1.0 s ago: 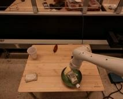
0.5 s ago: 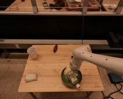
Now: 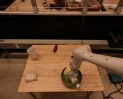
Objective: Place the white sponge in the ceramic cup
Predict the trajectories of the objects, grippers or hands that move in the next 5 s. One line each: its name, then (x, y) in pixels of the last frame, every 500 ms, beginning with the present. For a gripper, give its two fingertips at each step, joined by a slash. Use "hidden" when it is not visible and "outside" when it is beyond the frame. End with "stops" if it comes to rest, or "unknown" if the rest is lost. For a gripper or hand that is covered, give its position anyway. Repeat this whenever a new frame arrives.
robot's right gripper: (76, 69)/(65, 74) (76, 69)/(65, 74) (75, 69)/(65, 74) (61, 63)/(53, 74) (61, 63)/(52, 74) (52, 59)/(45, 70) (39, 56)/(34, 69) (37, 60)/(33, 73) (32, 66)/(31, 79) (30, 69)/(30, 82) (31, 70)/(32, 83)

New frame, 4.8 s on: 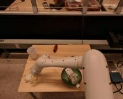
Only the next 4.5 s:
white sponge: (31, 77) (31, 78) (31, 71) (30, 60) (30, 49) (30, 44) (30, 45) (30, 46) (30, 47) (29, 48)
robot's right gripper: (30, 70)/(31, 83) (33, 71)/(34, 82) (33, 74)/(34, 78) (33, 63)/(33, 64) (36, 47)/(35, 48) (32, 46)/(31, 47) (33, 46)/(33, 47) (33, 46)/(33, 48) (35, 45)/(32, 51) (34, 44)/(31, 53)

